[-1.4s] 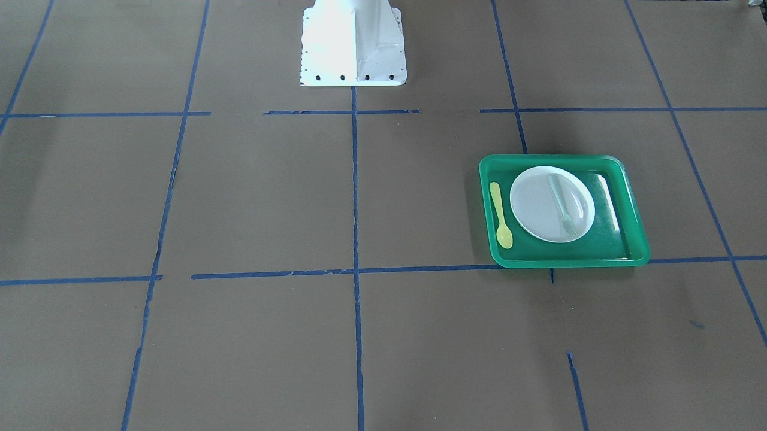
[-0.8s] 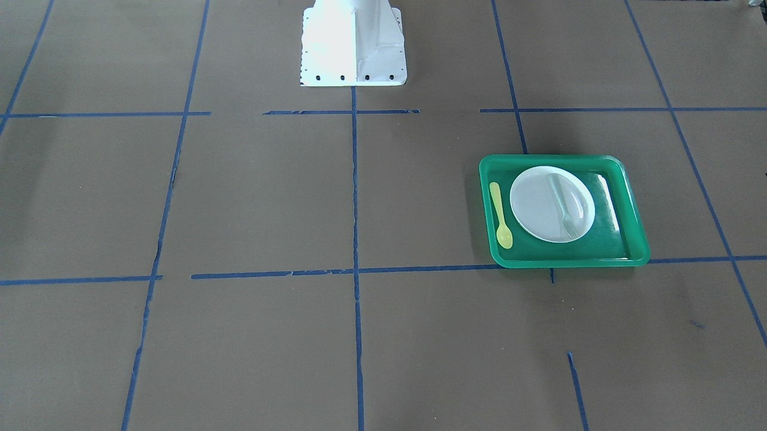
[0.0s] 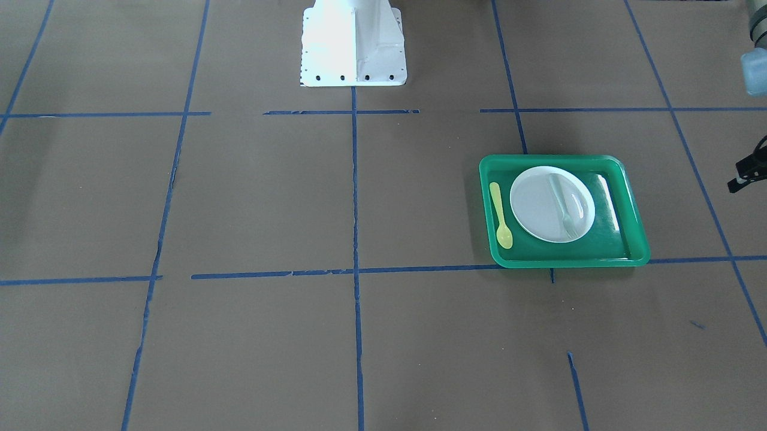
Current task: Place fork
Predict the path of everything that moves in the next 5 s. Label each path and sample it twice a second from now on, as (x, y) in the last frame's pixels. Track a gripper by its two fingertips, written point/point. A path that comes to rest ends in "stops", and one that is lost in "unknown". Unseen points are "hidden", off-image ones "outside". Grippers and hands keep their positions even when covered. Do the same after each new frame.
pale green plastic fork: (561, 204) (561, 204) (561, 204) (561, 204) (561, 204) (561, 204) (564, 202) (569, 199) (575, 196) (599, 198) (619, 201)
robot's left gripper: (740, 202)/(698, 193) (630, 213)/(592, 207) (587, 213)/(553, 211) (586, 214)/(556, 213) (583, 213)/(556, 212) (576, 210)/(551, 210) (571, 209)/(549, 209) (564, 207)/(560, 207) (569, 195)/(566, 195) (601, 190)/(597, 190) (614, 203)/(610, 203)

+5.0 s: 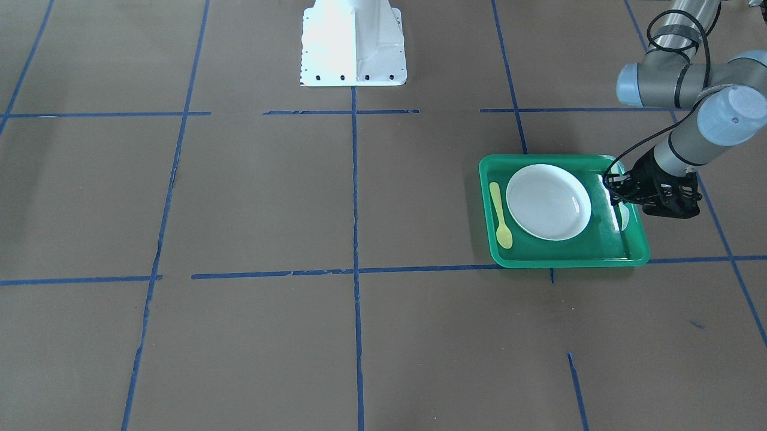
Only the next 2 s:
pale green plastic fork: (621, 200) (600, 209) stops
robot's left gripper: (614, 202)/(611, 202) (629, 210)/(602, 207) (717, 218)/(673, 213) outside outside

